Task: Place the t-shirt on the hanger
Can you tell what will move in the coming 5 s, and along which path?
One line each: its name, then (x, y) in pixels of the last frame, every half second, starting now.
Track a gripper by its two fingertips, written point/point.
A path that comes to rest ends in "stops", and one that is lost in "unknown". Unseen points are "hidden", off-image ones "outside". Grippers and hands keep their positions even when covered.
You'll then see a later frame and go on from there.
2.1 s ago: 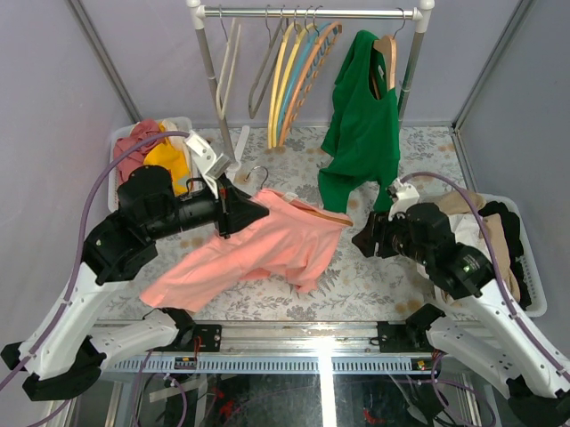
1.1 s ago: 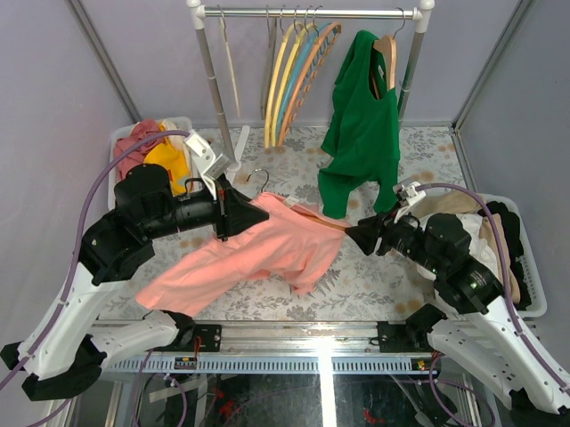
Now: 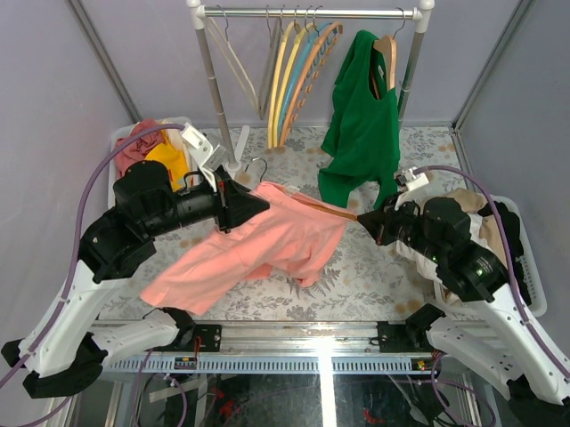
pink t-shirt: (253, 247) (264, 232) (272, 214) (272, 230) (270, 244) (266, 250) (264, 251) (262, 252) stops
wooden hanger: (275, 214) (283, 199) (281, 179) (284, 190) (284, 205) (281, 211) (280, 212) stops
robot's left gripper: (266, 198)/(268, 201) (271, 182)/(274, 185) (268, 166)/(271, 169) (271, 171)/(274, 175) (277, 195)/(279, 198) (272, 200)/(275, 203) (271, 197)/(274, 200) (270, 200)/(273, 203) (269, 200)/(272, 203) (268, 203)/(270, 206) (267, 204)/(269, 208)
robot's right gripper: (359, 217)/(359, 217) (373, 209)/(373, 209) (396, 176)/(396, 176) (389, 185)/(389, 185) (375, 199)/(375, 199) (365, 199)/(380, 196) (357, 227)/(371, 222) (354, 215)/(367, 211) (355, 215)/(365, 211) (357, 216)/(363, 213) (360, 216)/(360, 216)

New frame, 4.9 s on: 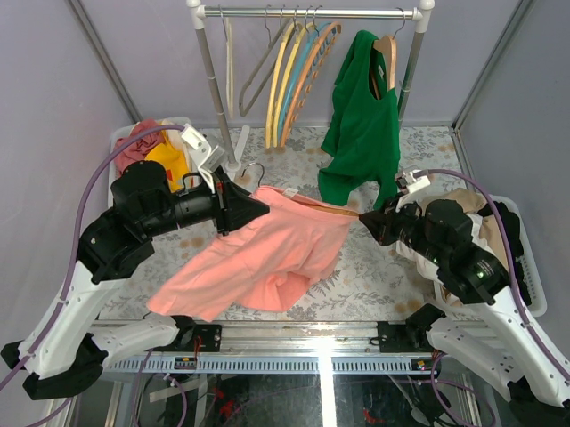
pink t-shirt: (258, 254) (261, 253) (261, 253) (258, 252) (257, 252) (255, 252) (255, 250) (264, 246) (272, 242) (274, 244) (276, 247)
robot's left gripper: (267, 204)/(270, 208) (268, 204)/(271, 207) (272, 203)/(274, 206) (260, 199)/(263, 202) (258, 199)/(260, 203) (258, 200)/(260, 204) (256, 197)/(258, 200) (258, 196)/(260, 199) (264, 198)/(266, 201) (269, 198)/(271, 201) (272, 203)/(274, 206)
robot's right gripper: (360, 216)/(361, 215) (367, 214)/(367, 214) (374, 200)/(377, 199) (360, 235)/(380, 224) (352, 229)/(362, 222) (351, 221)/(357, 216) (363, 220)/(363, 220) (389, 218)/(389, 218) (397, 206)/(397, 206) (373, 201)/(373, 201) (404, 213)/(407, 212)

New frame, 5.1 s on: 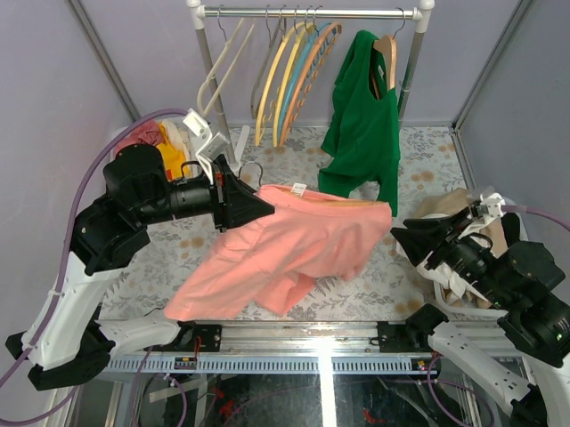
pink t-shirt: (277, 248) (273, 261) (269, 269) (262, 270) (262, 270) (261, 270) (263, 270) (266, 270) (270, 270) (278, 257) (294, 228)
wooden hanger: (281, 213) (283, 230) (280, 242) (278, 244) (278, 243) (277, 243) (277, 243) (279, 243) (283, 244) (290, 228) (299, 198)
robot's left gripper: (273, 204)/(275, 207) (278, 222)/(279, 225) (274, 229)/(275, 233) (273, 231)/(274, 235) (272, 230)/(273, 234) (272, 230)/(273, 234) (272, 230)/(273, 234) (274, 232)/(275, 236) (278, 232)/(279, 236) (283, 209)/(285, 213) (287, 159)/(288, 164)
robot's right gripper: (392, 226)/(404, 219) (373, 219)/(388, 217) (370, 252)/(380, 250) (367, 262)/(377, 260) (370, 266)/(380, 263) (371, 263)/(379, 261) (376, 260)/(376, 260) (382, 247)/(382, 247) (349, 239)/(349, 239) (360, 272)/(360, 272) (376, 266)/(371, 245)

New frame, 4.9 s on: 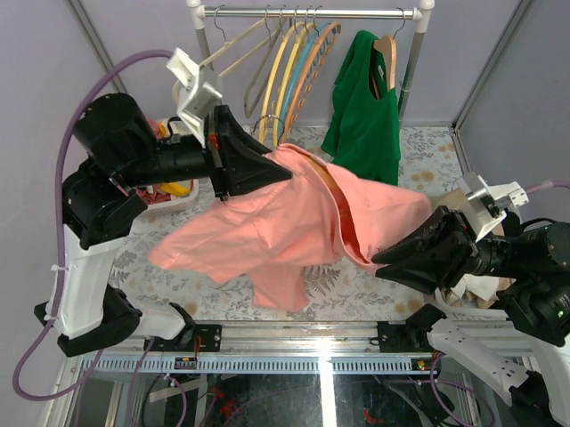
pink t-shirt: (294, 225) (297, 246) (281, 269) (278, 275) (276, 280) (276, 281) (276, 280) (277, 280) (279, 279) (281, 277) (308, 275)
wooden hanger: (298, 196) (301, 218) (288, 244) (288, 250) (288, 254) (291, 254) (293, 253) (294, 252) (297, 251) (301, 252) (314, 245)
robot's left gripper: (288, 163)/(289, 168) (291, 188)/(291, 192) (279, 218)/(279, 223) (284, 229)/(284, 233) (283, 232)/(283, 236) (286, 231)/(286, 234) (288, 230)/(288, 233) (289, 229)/(290, 232) (293, 228)/(293, 231) (296, 228)/(297, 231) (278, 205)/(284, 211)
robot's right gripper: (375, 267)/(372, 255) (407, 241)/(409, 207) (354, 243)/(360, 223) (361, 250)/(368, 227) (352, 261)/(352, 245) (347, 265)/(347, 250) (343, 266)/(343, 249) (338, 265)/(337, 249) (332, 265)/(331, 251) (330, 267)/(330, 265) (346, 259)/(347, 256)

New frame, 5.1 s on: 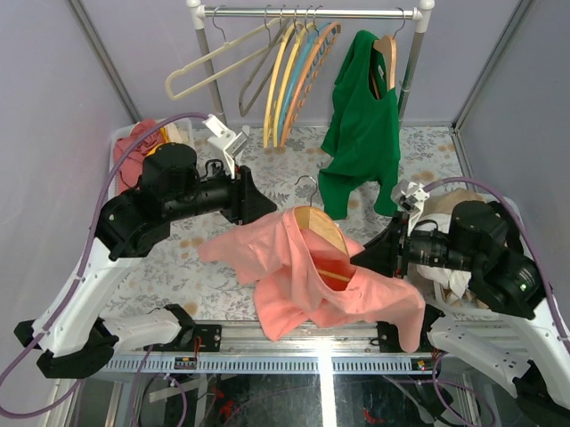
pink t-shirt: (314, 275) (336, 274) (359, 270) (366, 266) (368, 266) (367, 262) (364, 261) (357, 266) (333, 258) (317, 251) (311, 249)
wooden hanger: (317, 243) (334, 229) (352, 220) (361, 220) (366, 221) (373, 220) (378, 223) (359, 219) (324, 203) (303, 191) (296, 190)
robot's left gripper: (269, 200)/(277, 206) (245, 207)/(254, 212) (237, 217)/(253, 226) (239, 214)/(257, 227) (236, 216)/(255, 227) (230, 193)/(231, 193) (215, 177)/(216, 177) (195, 151)/(216, 153) (264, 147)/(283, 154) (274, 147)/(293, 154) (282, 144)/(298, 149)
robot's right gripper: (351, 257)/(352, 254) (368, 243)/(370, 240) (391, 234)/(393, 231) (403, 235)/(405, 231) (408, 237)/(410, 233) (417, 239)/(419, 234) (428, 244)/(429, 240) (405, 240)/(407, 236) (364, 216)/(366, 213) (335, 201)/(337, 198) (334, 198)/(336, 195)

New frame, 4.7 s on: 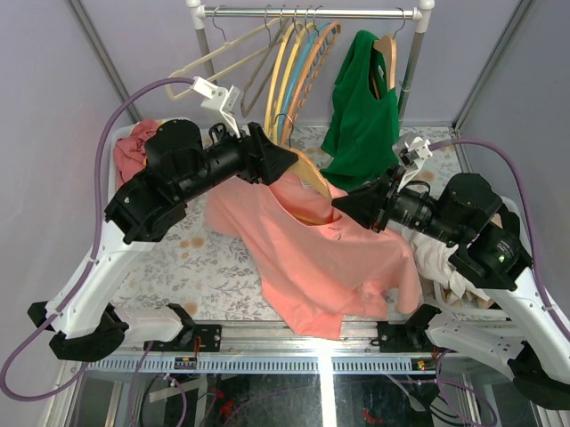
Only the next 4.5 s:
pink t-shirt: (313, 249) (310, 248) (307, 246) (314, 237) (285, 228) (277, 237) (283, 253) (290, 267) (293, 268) (298, 267)
wooden hanger: (297, 187) (294, 193) (296, 188) (294, 171) (264, 159) (270, 169) (292, 191) (312, 213) (317, 216) (319, 215)
robot's left gripper: (277, 148)/(296, 154) (289, 140)/(305, 145) (301, 139)/(303, 139) (303, 104)/(305, 105) (260, 81)/(261, 82) (259, 86)/(260, 88) (321, 132)/(321, 133) (336, 150)/(336, 152) (342, 158)/(342, 159) (345, 157)/(346, 158)
robot's right gripper: (334, 199)/(336, 196) (330, 203)/(332, 201) (330, 204)/(332, 201) (359, 192)/(373, 167) (394, 188)/(412, 159) (412, 191)/(433, 159) (393, 200)/(414, 170) (360, 230)/(372, 200) (361, 244)/(368, 212) (358, 231)/(358, 230)

